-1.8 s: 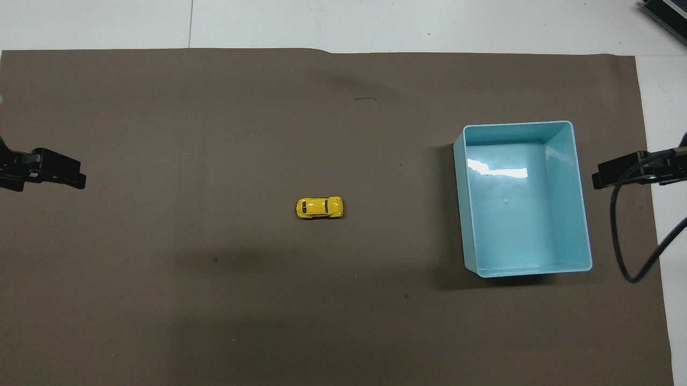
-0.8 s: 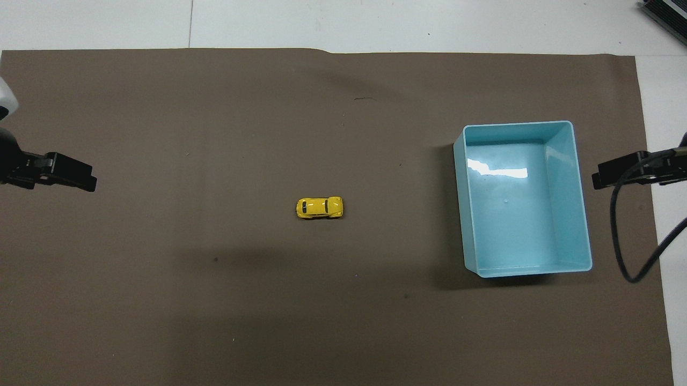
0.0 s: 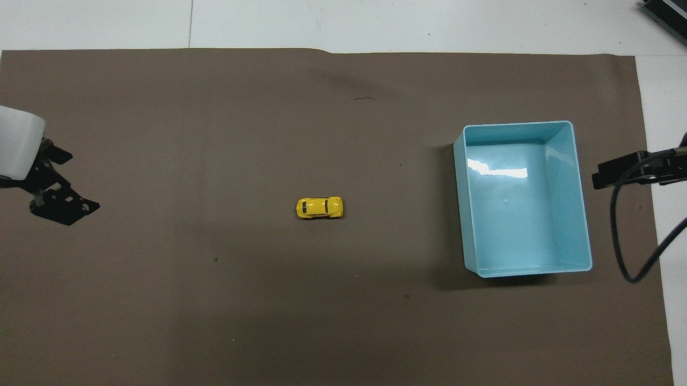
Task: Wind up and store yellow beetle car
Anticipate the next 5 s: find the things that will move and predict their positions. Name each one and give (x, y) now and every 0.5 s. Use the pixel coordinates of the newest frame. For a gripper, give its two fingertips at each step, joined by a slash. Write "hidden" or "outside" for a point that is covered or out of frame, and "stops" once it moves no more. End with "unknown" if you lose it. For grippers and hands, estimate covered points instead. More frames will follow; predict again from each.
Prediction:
yellow beetle toy car: (320, 208) (320, 208) (320, 208) (320, 208) (320, 208) (320, 208) (320, 208) (316, 208) (312, 208) (280, 208) (263, 208)
robot's left gripper: (90, 206)/(62, 160) (117, 202)/(109, 150) (223, 209)/(217, 159) (286, 217)/(278, 173) (312, 220)/(304, 180) (323, 227)/(316, 190) (325, 228)/(318, 194) (323, 219)/(319, 201) (314, 218)/(311, 201) (279, 217)/(278, 199) (263, 216)/(262, 199)

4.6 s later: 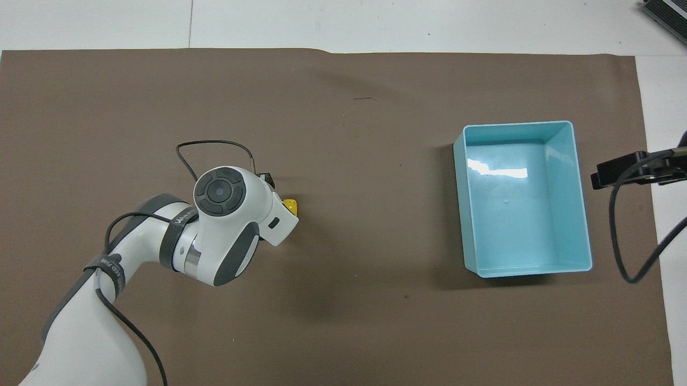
yellow beetle toy car: (274, 208) (260, 208) (248, 208) (243, 208) (297, 210) (405, 213) (435, 213) stops
robot's left gripper: (274, 217)/(273, 199) (259, 216)/(258, 198) (248, 215)/(248, 197) (236, 215)/(236, 196) (231, 221)/(230, 182) (220, 204)/(202, 166) (171, 167)/(128, 146) (120, 166)/(65, 161) (70, 174)/(7, 171) stops
robot's right gripper: (659, 177)/(598, 181) (659, 177)/(597, 181) (659, 177)/(598, 181) (666, 178)/(605, 180) (667, 178)/(605, 180) (668, 174)/(607, 176) (669, 172)/(608, 175) (658, 169)/(599, 182) (626, 171)/(584, 209) (573, 167)/(551, 218) (560, 161)/(547, 217)

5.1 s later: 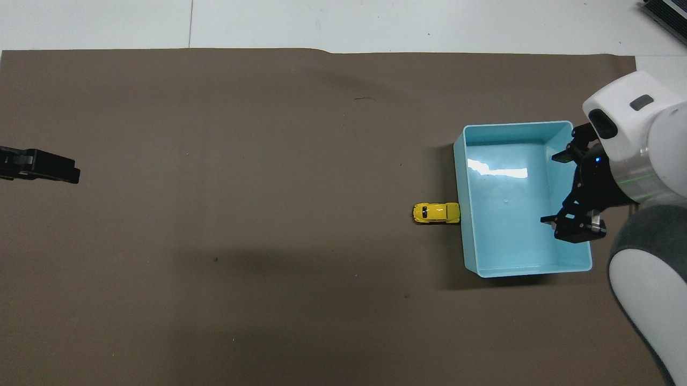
yellow beetle toy car: (437, 213) (437, 213) (437, 213) (437, 213) (437, 213) (437, 213) (437, 213) (435, 209) (434, 196) (439, 185) (463, 182)
robot's right gripper: (558, 161)/(548, 218) (503, 165)/(502, 217) (459, 171)/(462, 217) (449, 180)/(452, 222) (444, 191)/(447, 230) (437, 190)/(440, 228) (436, 196)/(438, 226) (435, 202)/(436, 219) (432, 185)/(433, 203) (433, 172)/(435, 192) (469, 168)/(471, 188)

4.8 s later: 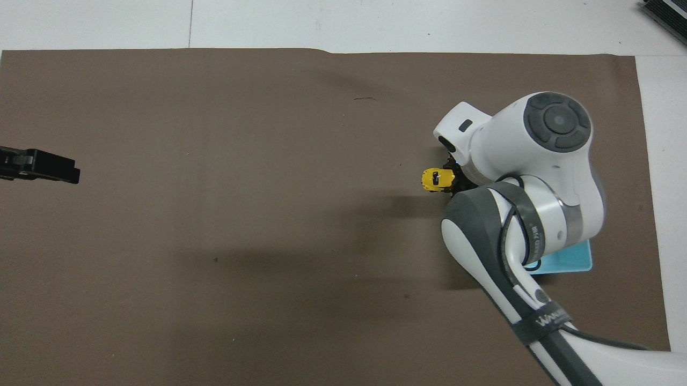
yellow beetle toy car: (450, 179) (490, 189) (517, 200) (515, 211) stops
robot's right gripper: (450, 168)/(451, 188) (497, 173)/(500, 193) (523, 191)/(526, 210) (513, 201)/(516, 219) (512, 203)/(515, 221) (516, 201)/(519, 223) (529, 178)/(531, 218) (553, 163)/(542, 206) (598, 168)/(560, 202) (623, 175)/(566, 190) (638, 178)/(578, 187)

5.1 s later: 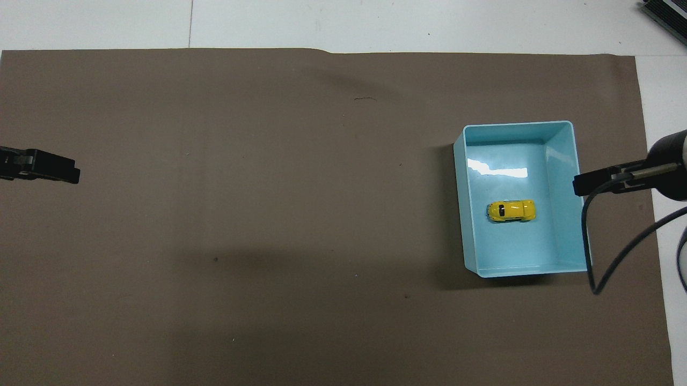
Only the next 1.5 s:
robot's right gripper: (640, 178)/(579, 187) (643, 176)/(583, 175) stops

